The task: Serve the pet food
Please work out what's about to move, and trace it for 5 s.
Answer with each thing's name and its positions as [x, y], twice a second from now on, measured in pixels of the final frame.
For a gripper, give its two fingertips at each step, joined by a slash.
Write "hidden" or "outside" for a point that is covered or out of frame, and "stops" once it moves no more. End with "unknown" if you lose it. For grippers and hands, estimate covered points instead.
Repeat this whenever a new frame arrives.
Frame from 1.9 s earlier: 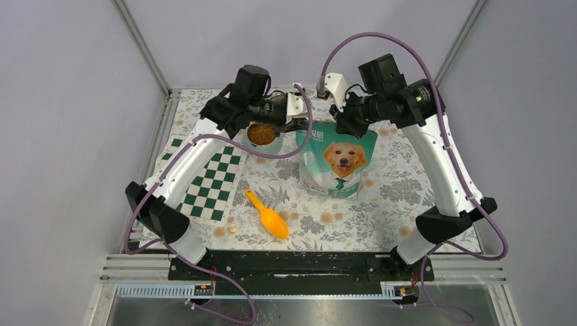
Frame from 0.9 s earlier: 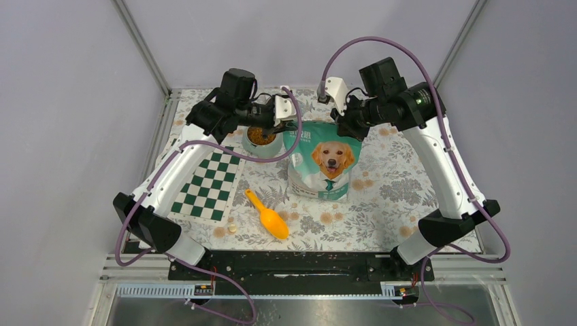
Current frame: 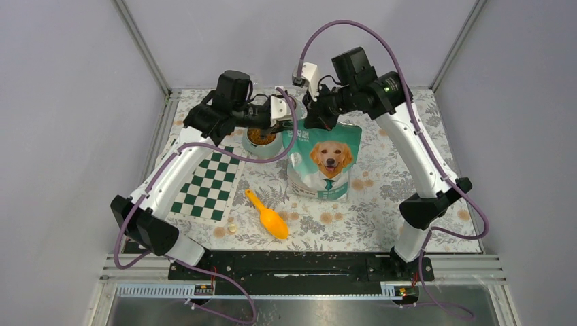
teal dog food bag: [323, 160] [311, 155] stops
robot's left gripper: [295, 126]/[295, 127] [285, 123]/[285, 124] [284, 123]/[284, 124] [295, 107]/[296, 126] [326, 107]/[327, 134] [337, 120]/[338, 133] [338, 126]/[338, 127] [334, 124]/[334, 125] [328, 124]/[328, 124] [319, 124]/[319, 125] [305, 120]/[305, 121]
robot's right gripper: [306, 125]/[306, 125] [323, 121]/[324, 121] [341, 126]/[342, 123] [338, 125]/[338, 125] [340, 129]/[340, 129] [340, 130]/[340, 130] [341, 128]/[341, 128] [340, 126]/[340, 126] [338, 124]/[338, 124] [341, 122]/[341, 122] [341, 121]/[341, 121]

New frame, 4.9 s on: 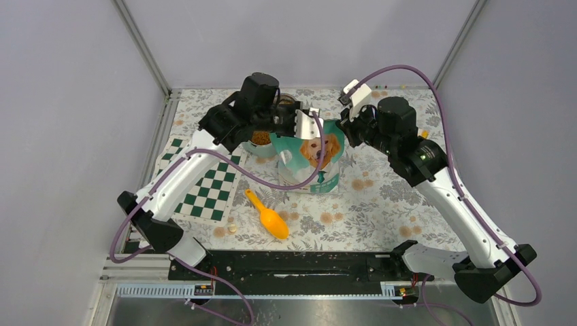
robot's left gripper: [307, 120]/[307, 121] [284, 119]/[284, 120] [276, 122]/[276, 123] [300, 112]/[300, 134] [330, 122]/[329, 138] [334, 132]/[334, 132] [335, 123]/[335, 133] [335, 127]/[335, 130] stops
robot's right gripper: [341, 120]/[341, 120] [343, 121]/[343, 121] [342, 128]/[342, 128] [342, 131]/[342, 131] [341, 130]/[341, 130] [340, 131]/[342, 129] [335, 127]/[339, 121] [336, 128]/[343, 116] [339, 135]/[347, 123] [338, 128]/[338, 128] [341, 129]/[341, 129]

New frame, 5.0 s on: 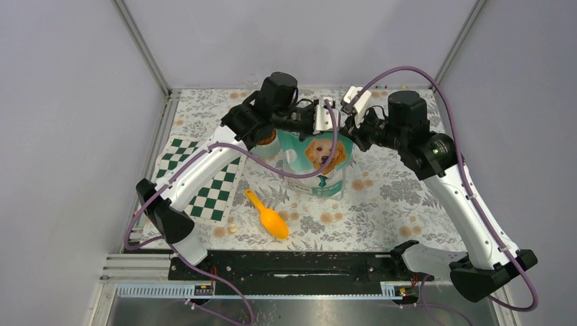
teal dog food bag: [316, 159] [316, 158] [316, 158] [318, 155] [319, 153] [319, 153] [328, 151] [351, 143] [372, 137] stops
robot's left gripper: [336, 129]/[336, 129] [331, 124]/[331, 124] [300, 115]/[300, 116] [281, 115]/[281, 115] [240, 87]/[255, 112] [218, 92]/[246, 100] [215, 107]/[244, 107] [208, 121]/[235, 109] [200, 119]/[228, 109] [188, 136]/[219, 128] [184, 173]/[214, 165]
robot's right gripper: [341, 130]/[341, 130] [344, 124]/[344, 124] [345, 120]/[345, 120] [344, 123]/[344, 123] [346, 120]/[363, 99] [308, 131]/[320, 114] [325, 113]/[325, 113] [369, 98]/[369, 98] [372, 77]/[392, 73] [402, 95]/[429, 97] [444, 159]/[479, 173]

